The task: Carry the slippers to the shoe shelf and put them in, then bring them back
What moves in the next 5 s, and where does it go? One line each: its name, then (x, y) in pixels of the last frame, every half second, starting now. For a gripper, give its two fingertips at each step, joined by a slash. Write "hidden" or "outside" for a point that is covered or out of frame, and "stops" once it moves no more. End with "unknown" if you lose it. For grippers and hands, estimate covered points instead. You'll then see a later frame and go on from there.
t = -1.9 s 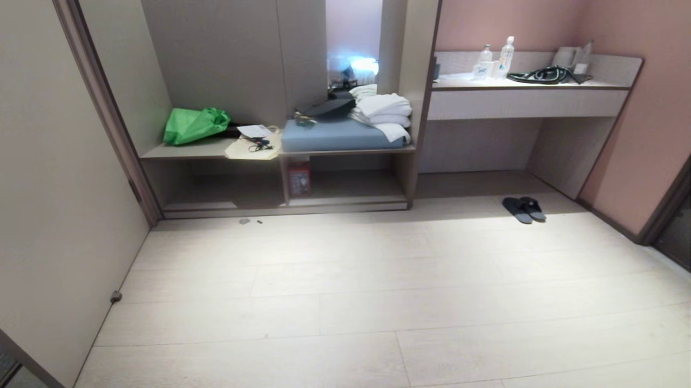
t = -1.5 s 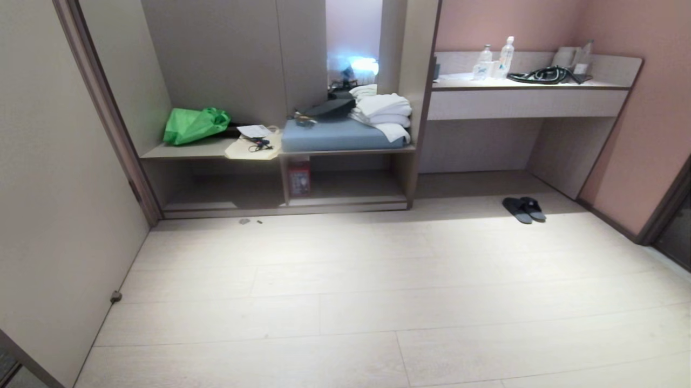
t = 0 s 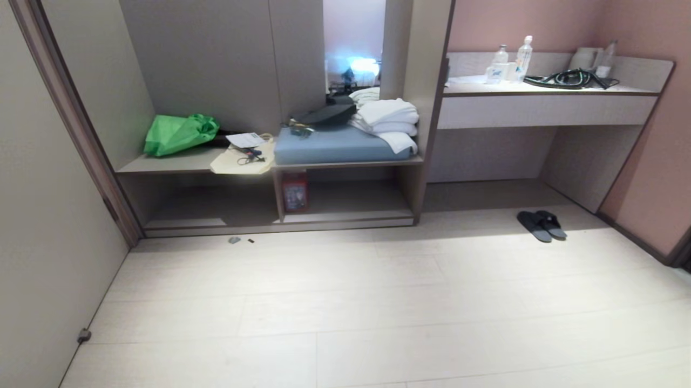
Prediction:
dark gray slipper: (533, 226) (545, 237) (556, 249) (568, 261) (582, 274) (598, 290) (616, 309) (633, 327) (639, 336) (631, 337) (611, 340)
dark gray slipper: (551, 224) (562, 234) (574, 246) (587, 259) (601, 272) (618, 287) (636, 304) (653, 322) (659, 330) (652, 331) (633, 334)

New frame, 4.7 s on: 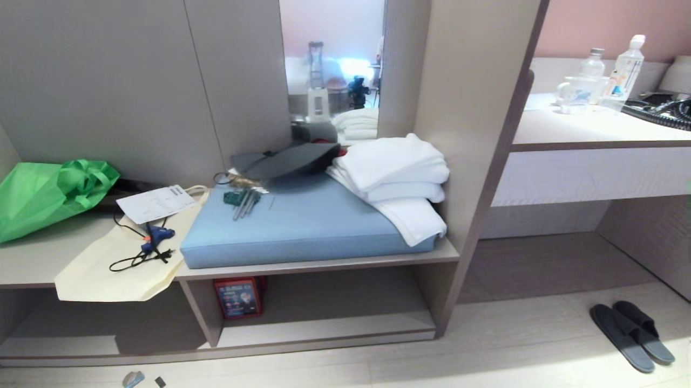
dark gray slipper: (622, 338) (602, 341) (579, 345) (555, 348) (532, 351) (507, 353) (482, 355) (456, 357) (432, 358) (408, 359) (405, 355)
dark gray slipper: (644, 332) (624, 336) (602, 339) (581, 344) (558, 346) (534, 348) (510, 350) (485, 352) (461, 354) (438, 356) (435, 351)

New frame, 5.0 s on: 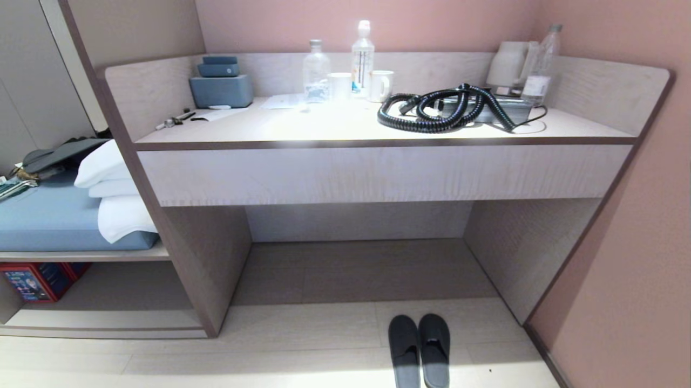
dark gray slipper: (405, 355) (405, 338) (406, 322) (408, 306) (410, 291) (413, 276) (417, 262) (421, 247) (427, 233) (435, 219) (445, 204)
dark gray slipper: (435, 351) (435, 335) (437, 319) (439, 303) (443, 288) (447, 273) (453, 258) (459, 244) (468, 230) (479, 216) (494, 201)

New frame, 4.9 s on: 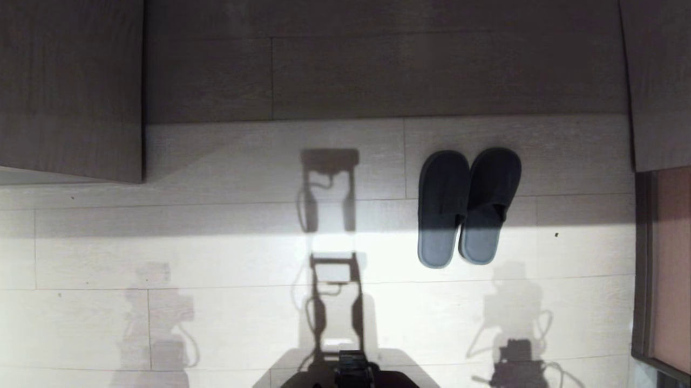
dark gray slipper: (442, 208) (453, 194) (462, 184) (464, 182) (464, 182) (464, 182) (464, 182) (464, 181) (462, 177) stops
dark gray slipper: (489, 205) (507, 190) (519, 180) (521, 178) (521, 178) (521, 178) (521, 178) (521, 178) (521, 177) (521, 176) (524, 172)
robot's right gripper: outside outside outside (619, 299)/(620, 298) (518, 229)/(544, 221) (492, 219)/(536, 206) (480, 198)/(531, 190) (474, 187)/(526, 180) (473, 183)/(527, 175) (474, 182)/(527, 174) (481, 173)/(514, 169)

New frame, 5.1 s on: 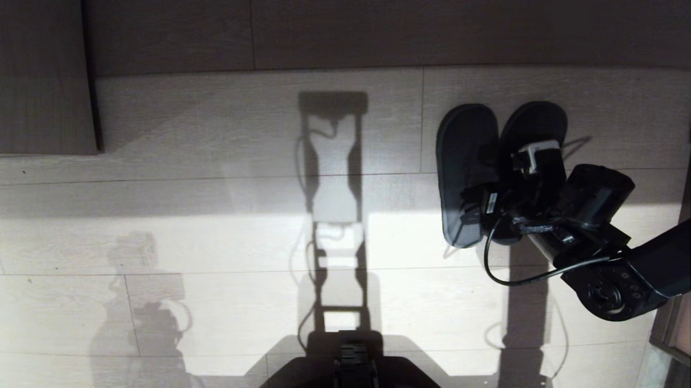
dark gray slipper: (468, 175) (481, 171) (495, 167) (536, 178) (617, 224) (672, 280) hidden hidden hidden (685, 370) (680, 365)
dark gray slipper: (525, 171) (537, 165) (550, 159) (591, 167) (648, 194) hidden hidden hidden hidden hidden hidden
robot's right gripper: (482, 173)/(511, 169) (499, 173)/(500, 172) (514, 162)/(515, 162) (561, 165)/(563, 165) (639, 215)/(641, 214) outside outside outside outside outside outside

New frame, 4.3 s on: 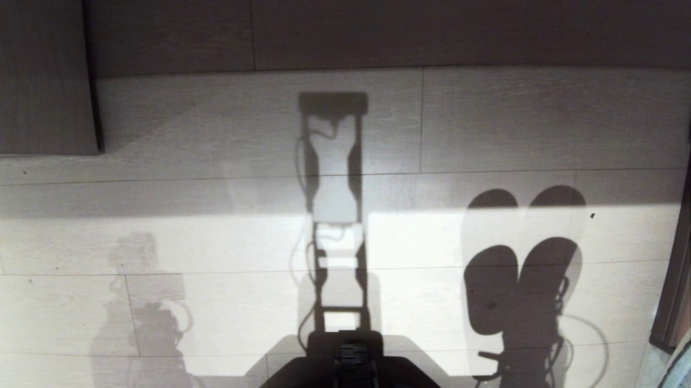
dark gray slipper: (687, 372) (682, 367) (676, 362) stops

